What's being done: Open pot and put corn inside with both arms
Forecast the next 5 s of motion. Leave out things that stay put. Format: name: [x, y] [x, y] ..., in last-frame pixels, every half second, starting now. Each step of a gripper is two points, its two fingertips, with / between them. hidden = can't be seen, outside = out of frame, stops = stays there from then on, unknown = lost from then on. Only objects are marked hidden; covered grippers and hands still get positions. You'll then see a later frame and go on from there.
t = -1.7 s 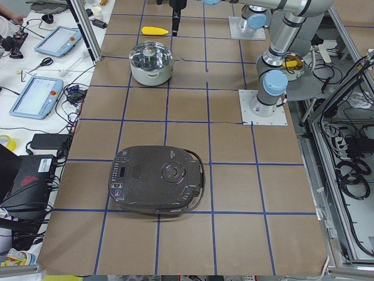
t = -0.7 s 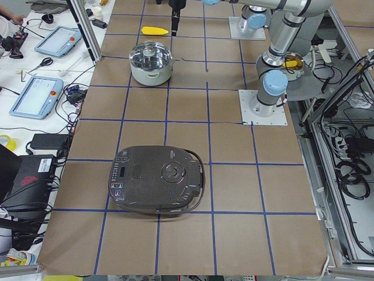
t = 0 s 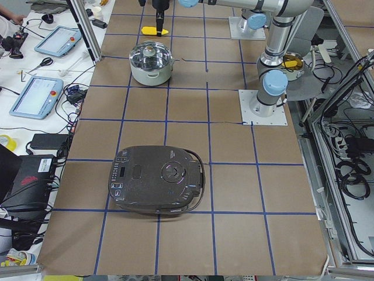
glass pot lid: [151, 55] [151, 55] [151, 55] [151, 55] [151, 55] [150, 54] [150, 54] [149, 62] [148, 79] [150, 94] [153, 108]
robot's left gripper: [159, 38]/[160, 26] [152, 46]/[153, 35] [147, 57]/[148, 46] [146, 58]/[148, 48] [147, 58]/[149, 48] [147, 57]/[148, 50] [147, 55]/[148, 49] [146, 53]/[147, 47] [144, 72]/[145, 66] [144, 103]/[146, 97] [151, 119]/[152, 112]

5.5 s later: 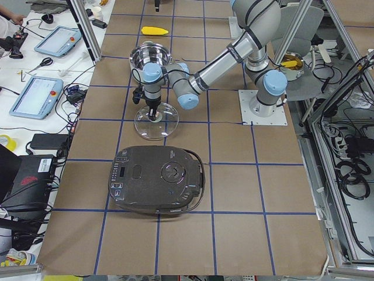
yellow corn cob: [154, 31] hidden hidden hidden [153, 27] [152, 32] [151, 38] [151, 45] [151, 55] [151, 60] [151, 64]
robot's left gripper: [154, 120]/[155, 114] [154, 120]/[155, 113] [152, 118]/[154, 108] [146, 97]/[150, 85] [159, 68]/[163, 55] [167, 44]/[172, 31] [168, 35]/[173, 24] stops
robot's right gripper: [158, 14]/[159, 6] [152, 27]/[153, 20] [151, 34]/[153, 27] [152, 37]/[153, 31] [151, 33]/[151, 30] [146, 24]/[146, 21] [145, 30]/[146, 28] [148, 52]/[148, 51] [148, 60]/[149, 59] [149, 64]/[150, 63] [149, 63]/[150, 61]

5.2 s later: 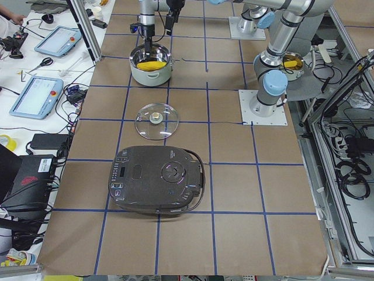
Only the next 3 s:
robot's left gripper: [169, 36]/[175, 24] [169, 36]/[175, 24] [169, 36]/[175, 24] [169, 37]/[175, 25] [169, 38]/[172, 26] [170, 38]/[169, 25] [166, 37]/[165, 24]
robot's right gripper: [149, 61]/[151, 57] [156, 45]/[157, 39] [162, 16]/[164, 8] outside outside stops

